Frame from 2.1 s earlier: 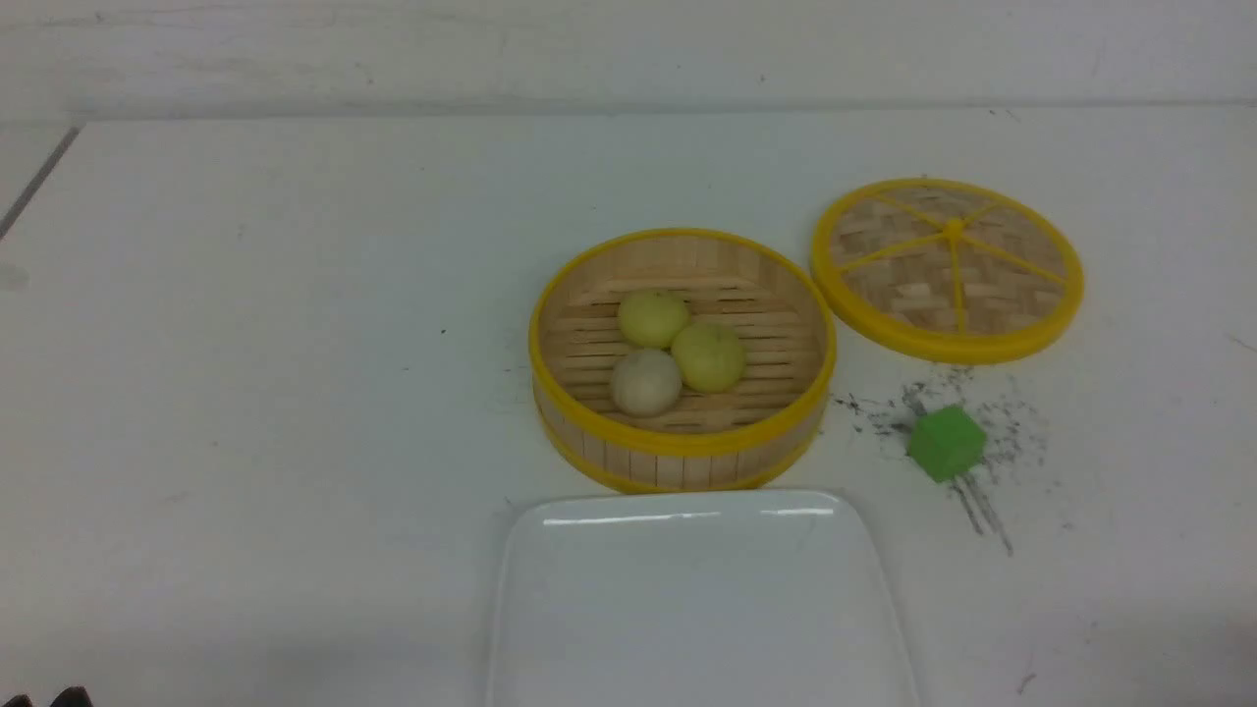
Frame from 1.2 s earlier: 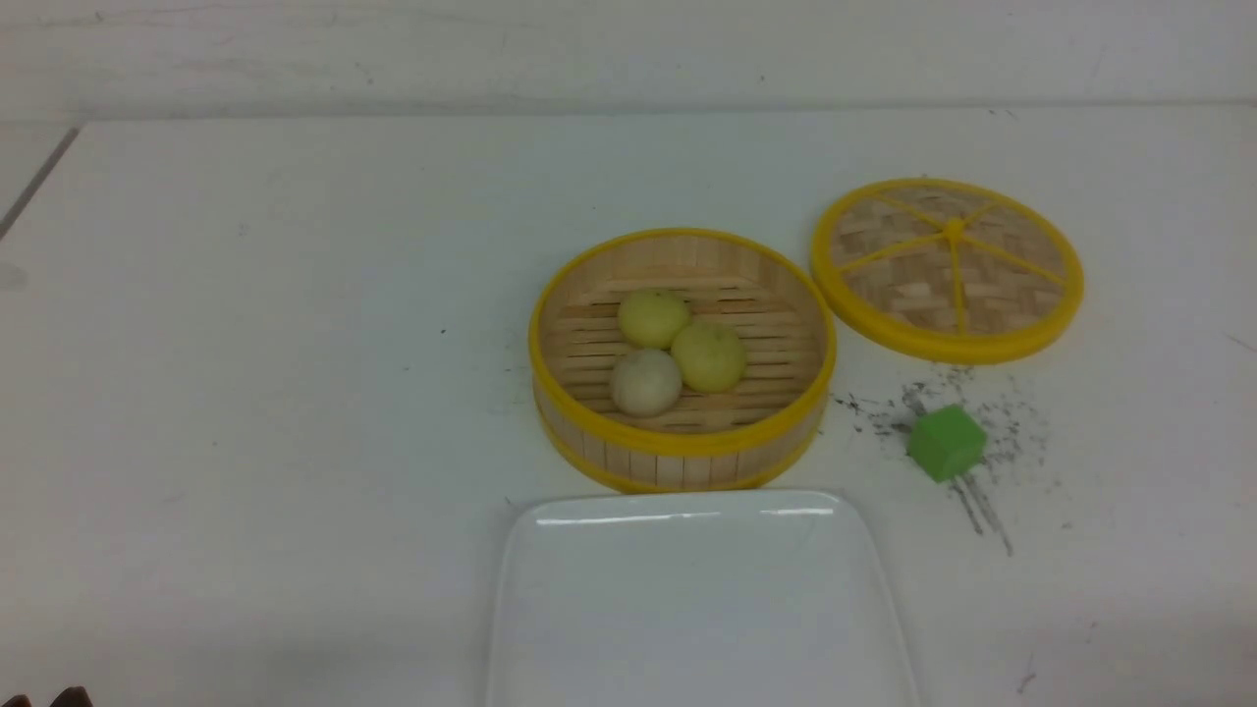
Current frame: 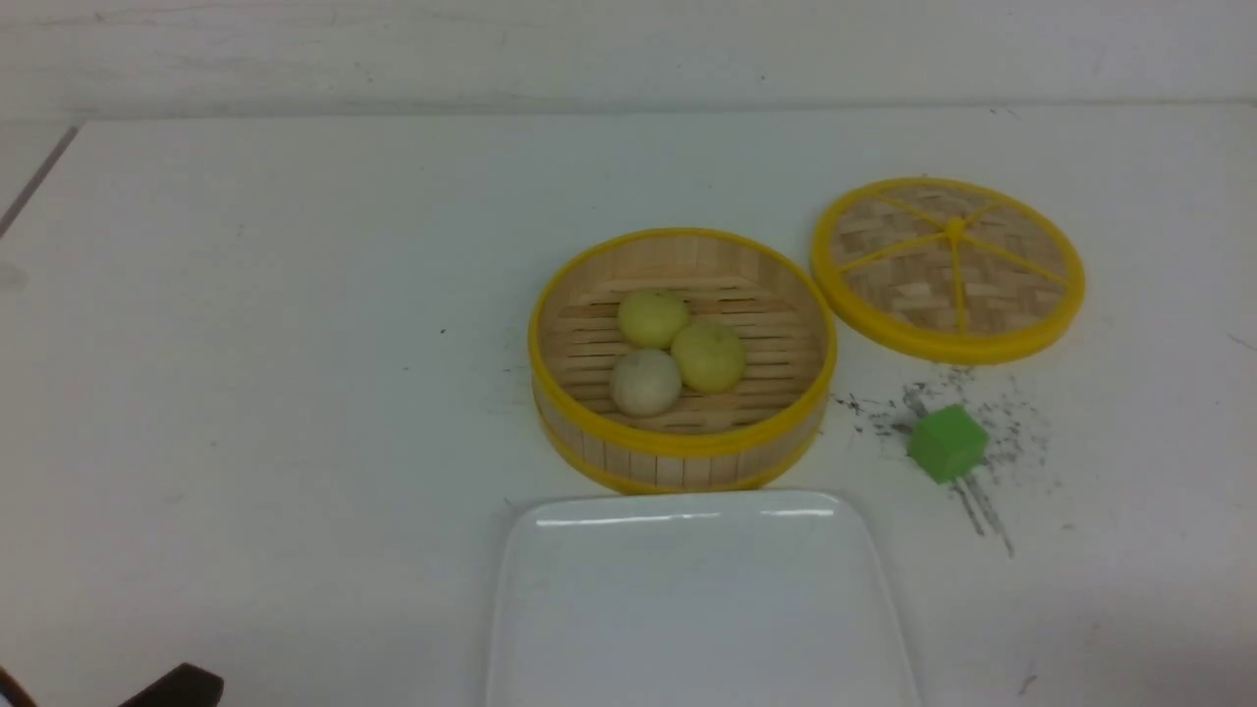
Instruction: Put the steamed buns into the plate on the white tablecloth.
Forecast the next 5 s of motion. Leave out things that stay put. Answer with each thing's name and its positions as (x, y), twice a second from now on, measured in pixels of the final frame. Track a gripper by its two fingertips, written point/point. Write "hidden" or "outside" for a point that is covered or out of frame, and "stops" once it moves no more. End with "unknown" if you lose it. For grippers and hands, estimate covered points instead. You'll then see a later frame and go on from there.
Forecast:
yellow steamed bun: (709, 355) (709, 355) (709, 355) (709, 355) (720, 351) (786, 467) (812, 566) (790, 598) stops
white steamed bun: (646, 381) (646, 381) (646, 381) (646, 381) (651, 383) (654, 385) (654, 385) (654, 385) (654, 385) (656, 354) (660, 276)
robot's left gripper: outside/(199, 683) (212, 705)/(213, 705) (232, 688)/(233, 687) (236, 679)/(253, 673) (236, 665)/(257, 658) (235, 661)/(259, 653) (231, 657)/(264, 645) (242, 528)/(298, 505) (538, 409)/(591, 398) (633, 335)/(697, 337) (657, 368)/(664, 369)
robot's right gripper: outside outside (855, 395)/(869, 395) (708, 289)/(755, 285) (692, 337)/(719, 336) (807, 301)/(811, 301) (743, 570)/(767, 564) (810, 479)/(874, 446) (1238, 503)/(1238, 503) outside outside

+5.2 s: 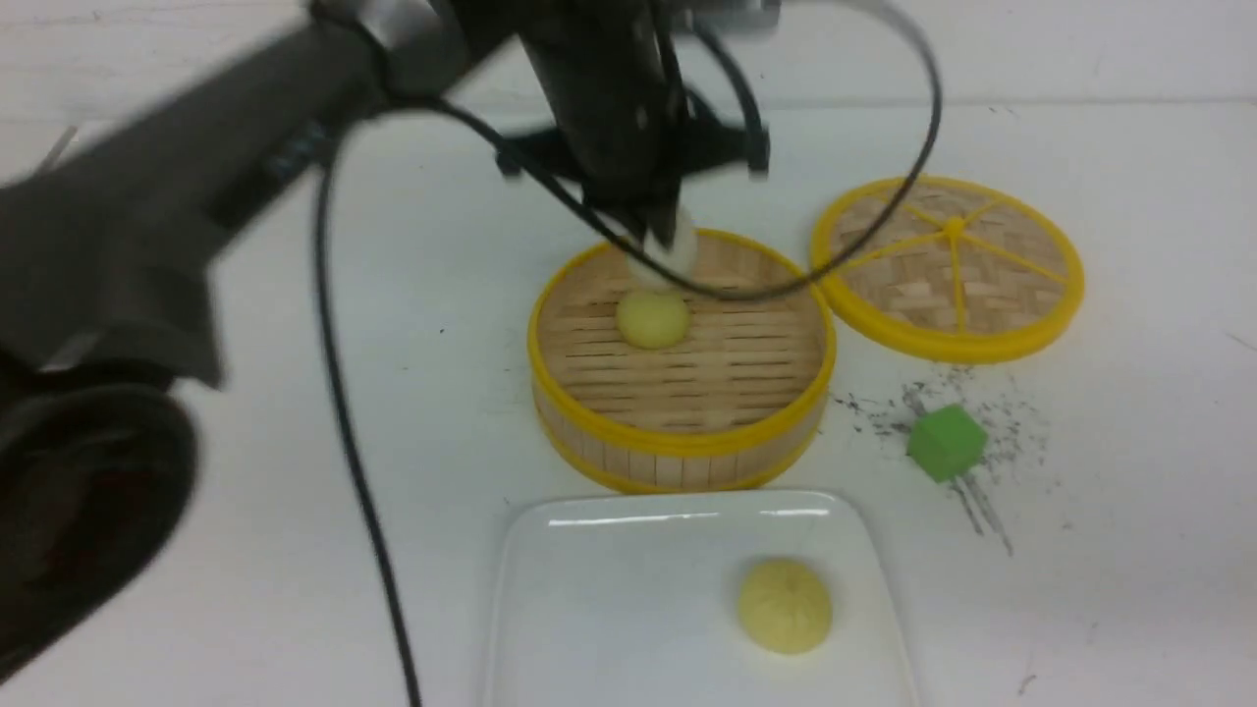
white steamed bun: (662, 245) (648, 367) (670, 638) stops
yellow steamed bun: (654, 318) (654, 318) hidden hidden (654, 319) (633, 275) (556, 201) (587, 669) (578, 701) stops
robot's left gripper: (660, 228)/(664, 228) (641, 464)/(648, 466) (650, 619)/(699, 631) (656, 372)/(741, 374) (621, 291)/(688, 285) (656, 308)/(661, 308) (553, 168)/(558, 168) (586, 644)/(618, 652) (562, 657)/(642, 677) (547, 404)/(618, 419) (580, 377)/(580, 377)
robot's right gripper: outside outside outside outside (1252, 641)/outside (1248, 637)/(1255, 633) (1232, 642)/(1241, 637) (1212, 647)/(1224, 640) (1218, 664)/(1233, 656) outside outside

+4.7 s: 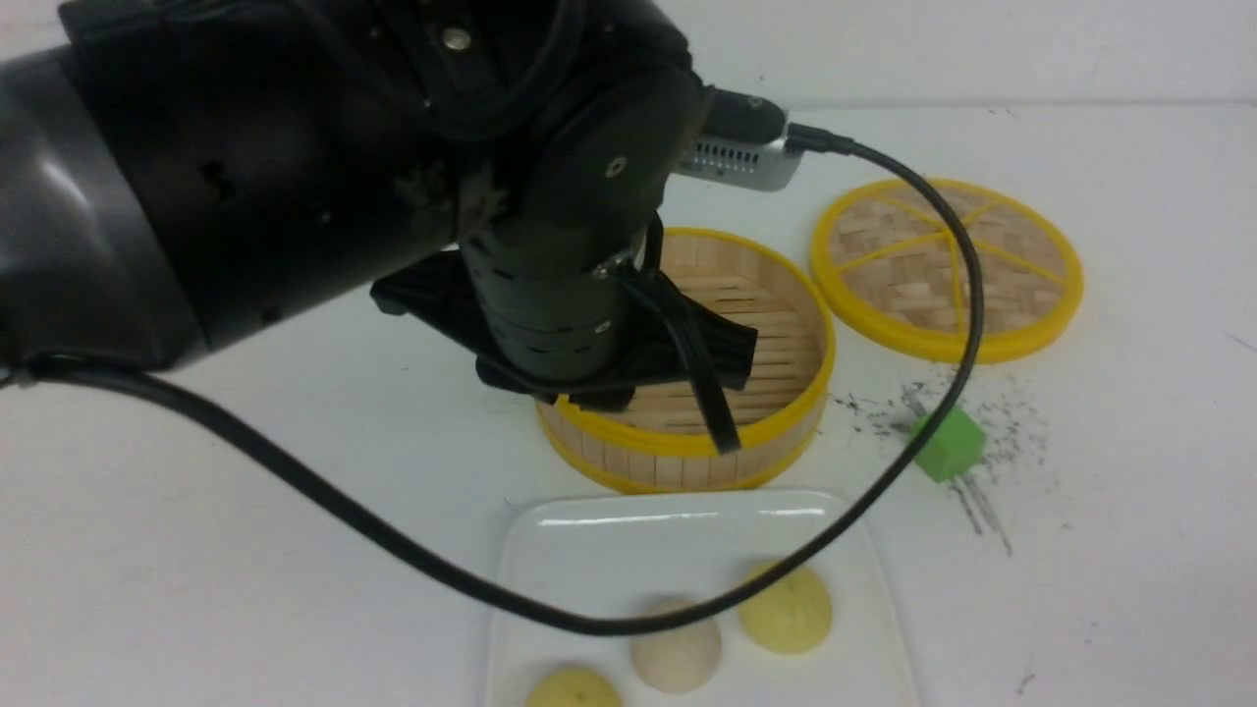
robot's left gripper: (558, 379)/(595, 388) (577, 370)/(577, 370) (563, 353)/(565, 353) (538, 332)/(542, 333) (527, 314)/(532, 316) (392, 175)/(401, 178) (213, 508)/(216, 508) (299, 607)/(302, 607) (249, 585)/(256, 585) outside (102, 668)/(116, 670)

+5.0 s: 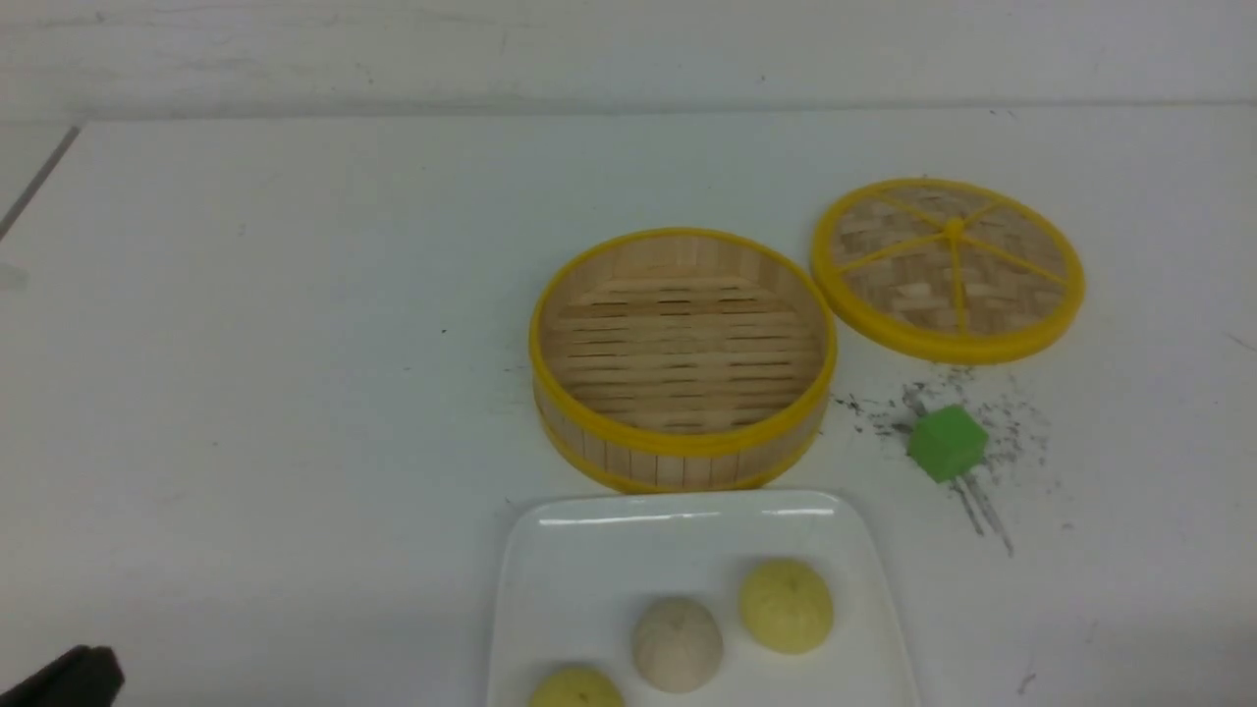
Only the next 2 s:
robot's left gripper: (102, 668)/(116, 670) outside stops

